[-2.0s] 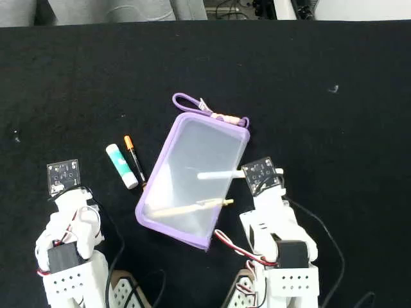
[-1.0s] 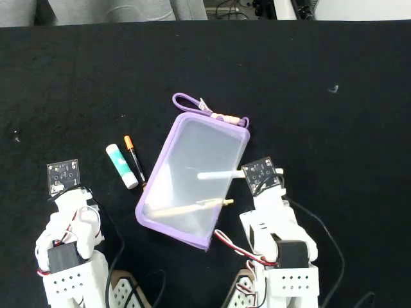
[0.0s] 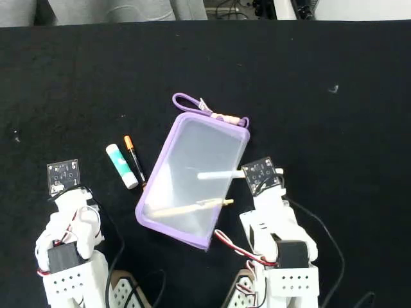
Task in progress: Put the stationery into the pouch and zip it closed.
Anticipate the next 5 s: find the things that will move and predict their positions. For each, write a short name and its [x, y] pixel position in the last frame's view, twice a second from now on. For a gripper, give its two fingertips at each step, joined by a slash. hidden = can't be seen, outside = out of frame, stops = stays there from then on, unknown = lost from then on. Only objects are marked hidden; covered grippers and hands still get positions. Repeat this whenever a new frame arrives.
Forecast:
translucent purple zipper pouch: [193, 180] [193, 180] [193, 180] [193, 180] [193, 180] [193, 180] [193, 180] [191, 180] [183, 183] [170, 187] [163, 189]
white pastel pen: [240, 174] [240, 174] [240, 174] [240, 174] [240, 174] [240, 174] [240, 174] [240, 175] [240, 178] [241, 183] [241, 185]
right gripper: [256, 185]/[261, 183] [256, 185]/[261, 183] [254, 185]/[259, 183] [256, 181]/[262, 179] [266, 163]/[283, 160] [270, 136]/[305, 129] [262, 117]/[302, 112] [250, 128]/[283, 125] [238, 130]/[264, 126] [229, 132]/[243, 129] [226, 129]/[232, 127]

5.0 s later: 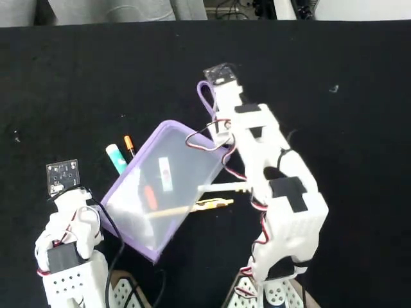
translucent purple zipper pouch: [163, 189] [170, 185] [198, 150] [237, 101] [271, 63] [282, 72] [281, 95] [259, 119] [229, 137] [219, 137] [217, 136]
yellow pen: [189, 208] [189, 208] [201, 207] stops
orange and black marker: [141, 173] [141, 173] [150, 167] [152, 167] stops
green and white glue stick: [122, 166] [123, 166] [132, 160] stops
right gripper: [226, 129]/[232, 127] [240, 114]/[246, 112] [252, 53]/[258, 51] outside outside outside [344, 56]/[350, 58] [299, 95]/[305, 94] [229, 146]/[235, 142] [190, 148]/[195, 144] [189, 154]/[194, 150]

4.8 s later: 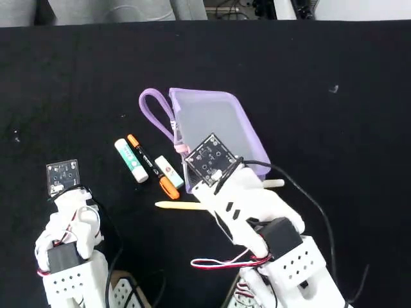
translucent purple zipper pouch: [217, 136] [217, 136] [217, 136] [217, 136] [217, 136] [217, 136] [217, 136] [216, 132] [213, 127] [214, 127] [216, 131]
left gripper: [72, 194]/[77, 193] [74, 194]/[79, 193] [97, 192]/[102, 192] [101, 180]/[108, 181] [126, 174]/[145, 187] [152, 176]/[178, 196] [170, 180]/[197, 201] [172, 166]/[191, 188] [173, 165]/[183, 174] [173, 169]/[186, 178] [171, 172]/[193, 190]

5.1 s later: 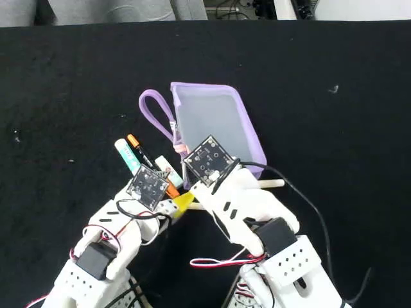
translucent purple zipper pouch: [216, 132] [216, 131] [216, 131] [217, 130] [218, 128] [218, 127] [217, 129] [216, 129] [217, 129] [218, 127] [217, 121]
left gripper: [170, 172]/[194, 192] [166, 166]/[190, 184] [166, 166]/[189, 185] [169, 170]/[191, 190] [168, 167]/[190, 185] [169, 164]/[189, 182] [171, 168]/[191, 186] [173, 170]/[193, 189] [173, 166]/[191, 185] [174, 161]/[191, 179] [176, 155]/[188, 167]

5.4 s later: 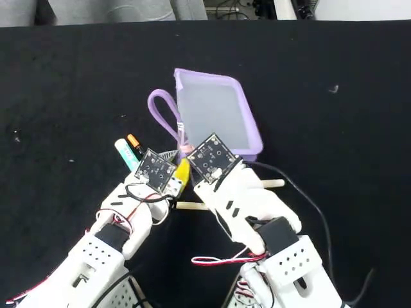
translucent purple zipper pouch: [216, 116] [216, 118] [215, 119] [218, 119] [223, 121] [228, 122] [232, 123] [234, 118] [239, 121] [213, 100] [166, 72]
left gripper: [179, 150]/[186, 158] [174, 147]/[178, 152] [168, 144]/[172, 148] [166, 143]/[171, 147] [172, 146]/[177, 150] [175, 149]/[189, 157] [184, 151]/[203, 161] [191, 139]/[212, 149] [196, 126]/[201, 130] [172, 104]/[178, 107] [124, 75]/[129, 78]
right gripper: [189, 153]/[195, 150] [201, 149]/[207, 145] [243, 144]/[249, 142] [264, 141]/[271, 140] [268, 141]/[275, 140] [270, 141]/[278, 140] [271, 141]/[278, 140] [271, 141]/[278, 140] [273, 140]/[281, 139] [262, 142]/[303, 132] [248, 146]/[306, 127]

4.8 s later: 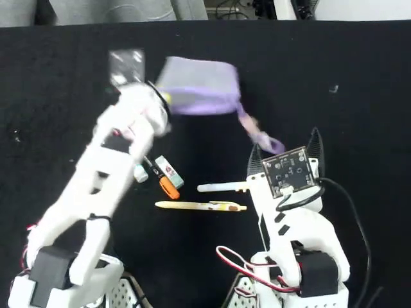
translucent purple zipper pouch: [198, 87] [119, 50] [87, 58] [74, 67] [66, 63] [67, 64] [82, 63] [117, 63] [151, 65] [172, 75] [186, 83]
yellow pen: [201, 206] [201, 206] [201, 206] [201, 206] [201, 206] [201, 205] [204, 194] [208, 170] [204, 135] [219, 100] [220, 94]
white pastel pen: [241, 185] [241, 185] [241, 185] [241, 185] [241, 185] [242, 185] hidden hidden hidden [245, 173] hidden
left gripper: [158, 91]/[164, 94] [72, 51]/[77, 55] [44, 60]/[49, 64] [35, 70]/[40, 74] [28, 68]/[33, 72] [29, 68]/[34, 72] [45, 66]/[50, 70] [78, 64]/[83, 67] [111, 62]/[116, 66] [130, 69]/[136, 73] [145, 74]/[150, 78]
right gripper: [256, 143]/[315, 127] [236, 150]/[292, 127] [198, 173]/[239, 138] [189, 207]/[212, 171] [196, 216]/[211, 180] [198, 210]/[209, 186] [204, 198]/[207, 190] [204, 172]/[209, 165] [198, 136]/[205, 130] [209, 99]/[223, 91] [205, 93]/[226, 94]

